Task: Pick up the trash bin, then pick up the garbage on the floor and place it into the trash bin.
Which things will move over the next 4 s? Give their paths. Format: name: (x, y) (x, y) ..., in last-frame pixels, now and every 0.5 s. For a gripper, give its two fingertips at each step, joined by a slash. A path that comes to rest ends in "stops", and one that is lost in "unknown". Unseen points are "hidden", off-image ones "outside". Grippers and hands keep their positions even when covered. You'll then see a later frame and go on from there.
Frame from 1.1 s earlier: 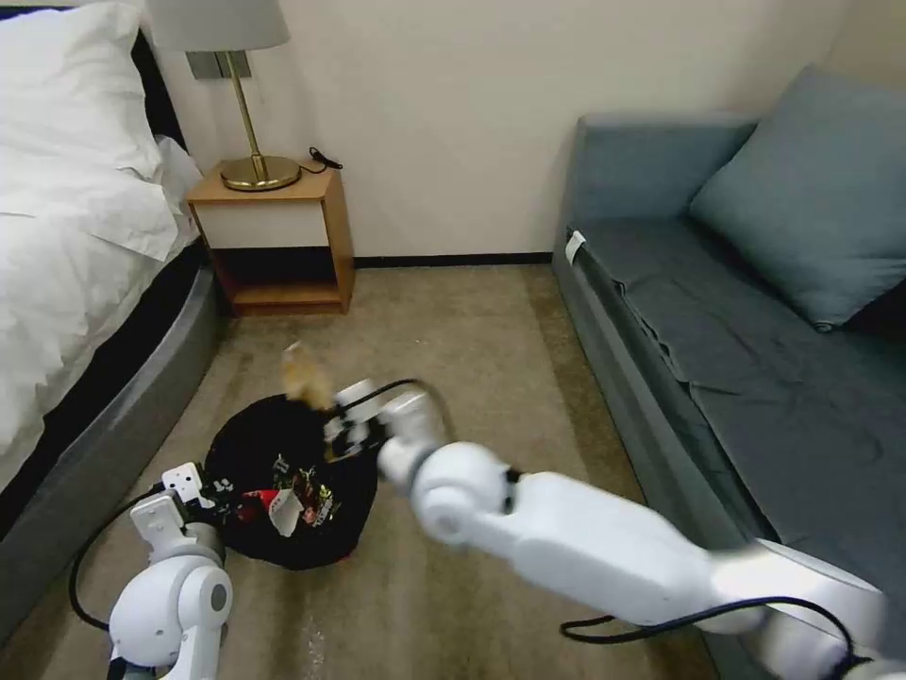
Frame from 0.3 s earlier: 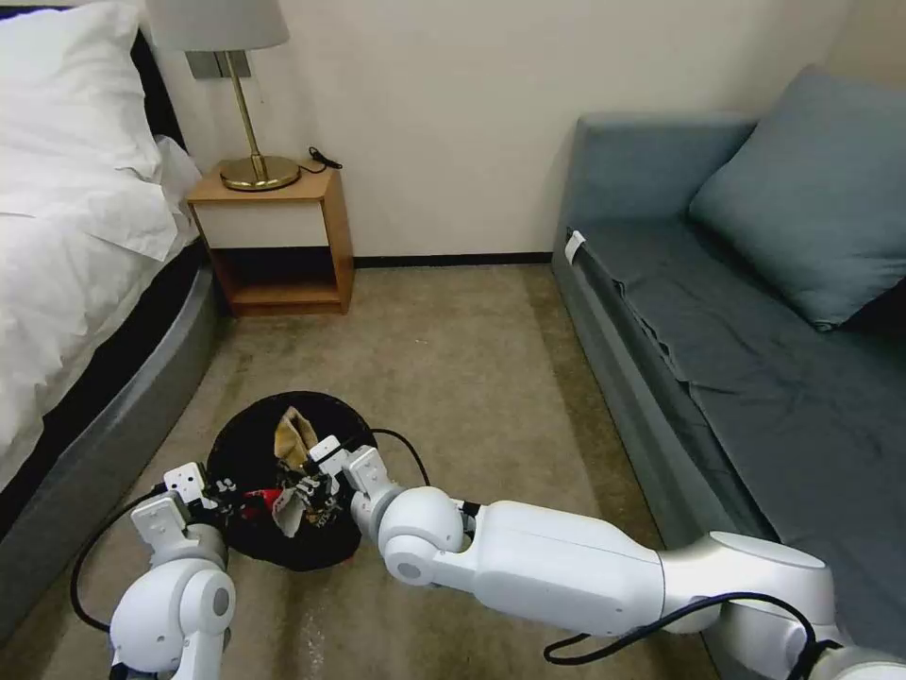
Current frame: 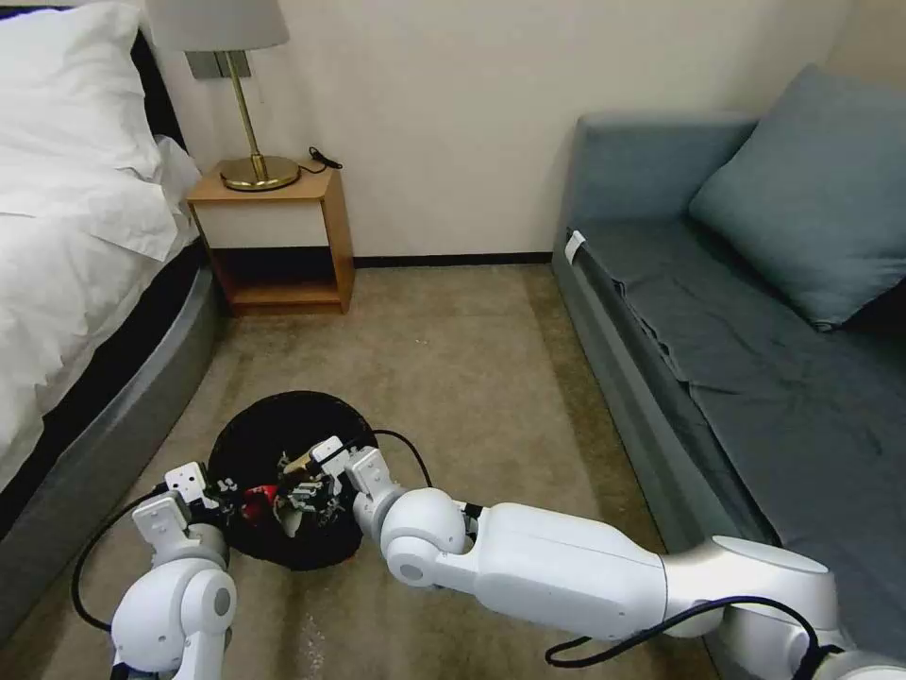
trash bin with black liner: (293, 480) (296, 484) (300, 489) (299, 501) stops
crumpled brown paper: (304, 473) (328, 499) (335, 496) (330, 501) stops
robot's left gripper: (222, 476)/(224, 475) (226, 480)/(227, 479) (228, 494)/(230, 493) (231, 515)/(232, 514) (223, 511)/(236, 500) (180, 476)/(234, 454) (208, 426)/(275, 418) (223, 430)/(293, 428) (223, 435)/(293, 434)
robot's right gripper: (331, 452)/(289, 482) (331, 416)/(275, 452) (366, 351)/(306, 377) (385, 362)/(327, 386) (403, 367)/(346, 390) (426, 357)/(369, 377) (595, 283)/(522, 293) (688, 366)/(603, 360) (668, 381)/(586, 379)

